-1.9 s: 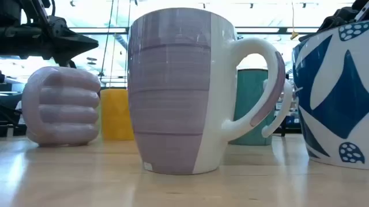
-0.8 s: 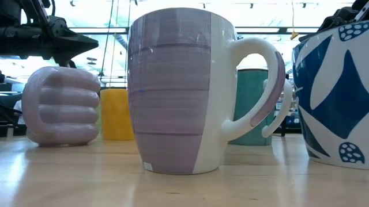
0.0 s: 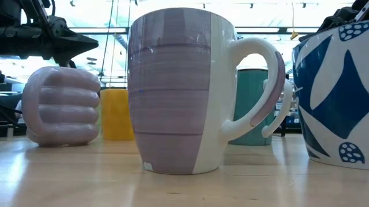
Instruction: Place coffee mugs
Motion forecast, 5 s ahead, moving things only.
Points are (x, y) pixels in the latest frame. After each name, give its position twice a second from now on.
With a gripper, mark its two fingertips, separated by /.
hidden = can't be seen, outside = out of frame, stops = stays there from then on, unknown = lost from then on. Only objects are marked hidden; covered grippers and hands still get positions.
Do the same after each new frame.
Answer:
robot's left gripper: (99, 46)/(98, 44) (103, 43)/(102, 41) (98, 26)/(98, 24) (89, 1)/outside outside outside (105, 1)/outside (105, 1)/outside outside outside outside
robot's right gripper: (296, 33)/(291, 43) (286, 35)/(284, 43) (295, 2)/(292, 11) outside/(296, 2) outside outside/(247, 4) (228, 0)/(230, 9) (231, 10)/(231, 25) (240, 34)/(236, 46) (254, 71)/(248, 76) (250, 87)/(245, 89)

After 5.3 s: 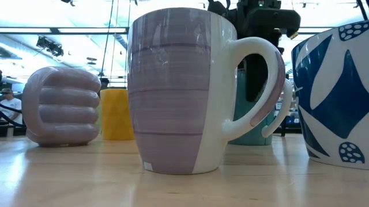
green mug with white handle: (254, 107) (254, 107) (256, 101) (265, 77) (266, 54) (261, 48) (258, 54) (254, 61) stops
robot's right gripper: (246, 93)/(242, 94) (249, 99)/(248, 99) (251, 92)/(250, 92) (262, 65)/(263, 67) (264, 43)/(265, 44) (253, 38)/(254, 39) (253, 51)/(254, 51) (252, 58)/(252, 59) (252, 61)/(252, 62) (251, 62)/(251, 63) (246, 63)/(248, 64)

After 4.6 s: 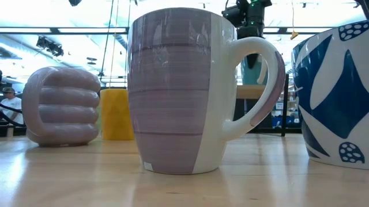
robot's right gripper: (251, 62)/(252, 63) (245, 63)/(248, 65) (247, 55)/(250, 58) (246, 38)/(248, 41) (247, 18)/(249, 23) (272, 28)/(276, 31) (276, 54)/(284, 53) (259, 54)/(268, 55) (237, 52)/(246, 56) (235, 54)/(244, 58) (248, 46)/(253, 50)

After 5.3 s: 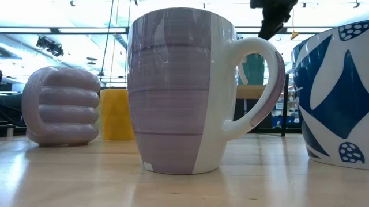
robot's left gripper: outside outside outside (156, 14)/(159, 4) (156, 24)/(159, 16) (148, 19)/(149, 11) (144, 17)/(146, 9) (144, 10)/(145, 2) (144, 10)/(145, 2) (144, 10)/(145, 2) (145, 4)/outside
robot's right gripper: (257, 35)/(257, 39) (257, 35)/(256, 36) (257, 35)/(255, 36) (254, 24)/(253, 27) (248, 32)/(249, 35) (248, 39)/(247, 41) (256, 44)/(254, 46) (259, 47)/(256, 50) (262, 52)/(260, 55) (260, 50)/(259, 54) (259, 50)/(259, 54)

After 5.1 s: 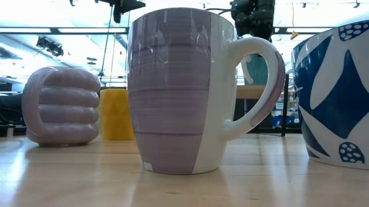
robot's left gripper: (145, 4)/outside (145, 4)/outside (145, 3)/outside (146, 1)/outside (146, 1)/outside (145, 2)/outside (145, 2)/outside outside outside outside outside
robot's right gripper: (259, 50)/(260, 54) (252, 52)/(256, 55) (253, 52)/(253, 55) (253, 52)/(253, 55) (253, 53)/(253, 54) (249, 53)/(249, 54) (242, 57)/(243, 58) (245, 58)/(247, 59) (240, 58)/(244, 59) (236, 57)/(244, 60) (239, 49)/(246, 52)

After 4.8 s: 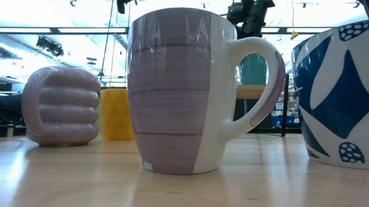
robot's right gripper: (239, 56)/(246, 59) (243, 40)/(247, 43) (251, 40)/(247, 41) (258, 28)/(255, 28) (274, 44)/(267, 44) (268, 49)/(260, 48) (266, 54)/(259, 54) (262, 54)/(260, 54) (259, 51)/(258, 51) (254, 49)/(253, 50) (243, 54)/(244, 55)

